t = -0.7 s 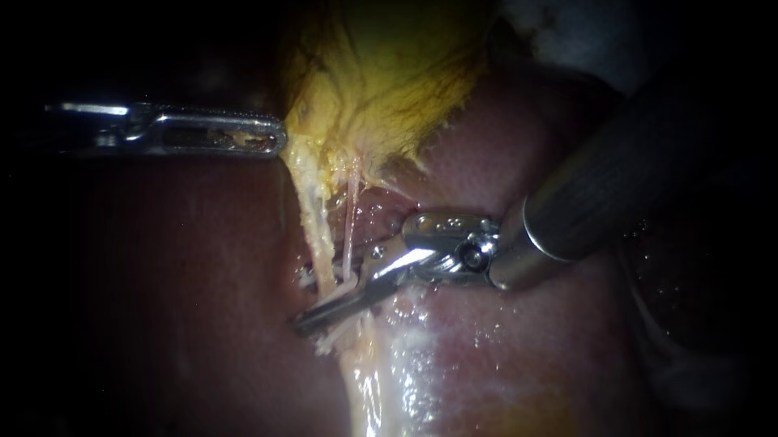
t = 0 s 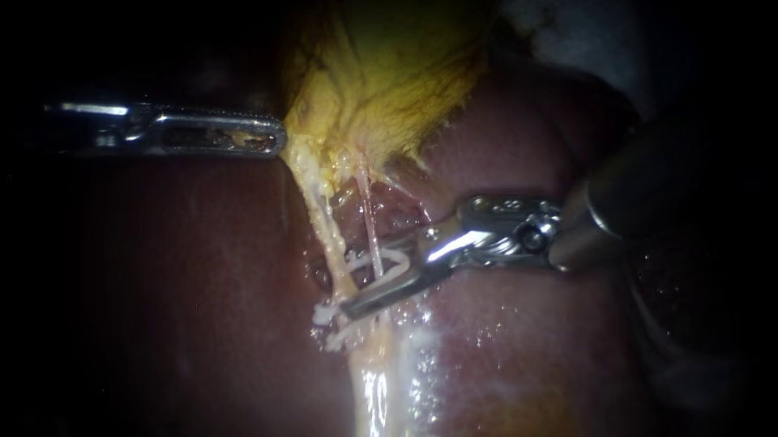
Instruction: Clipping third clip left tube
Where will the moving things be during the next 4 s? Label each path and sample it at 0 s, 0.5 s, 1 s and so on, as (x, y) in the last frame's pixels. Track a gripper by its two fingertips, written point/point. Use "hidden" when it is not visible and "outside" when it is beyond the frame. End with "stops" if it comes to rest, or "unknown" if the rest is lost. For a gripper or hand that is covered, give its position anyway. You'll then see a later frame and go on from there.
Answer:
white surgical clip: (374, 272) (389, 268) (404, 264) (393, 279) (375, 275) (338, 274) (321, 256) (314, 255) (310, 259)
right gripper: (348, 255)/(343, 311) (359, 252)/(364, 307) (370, 248)/(385, 304) (356, 263)/(375, 321) (341, 260)/(354, 315) (305, 260)/(310, 314) (286, 245)/(294, 289) (277, 253)/(280, 279) (271, 262)/(272, 277)

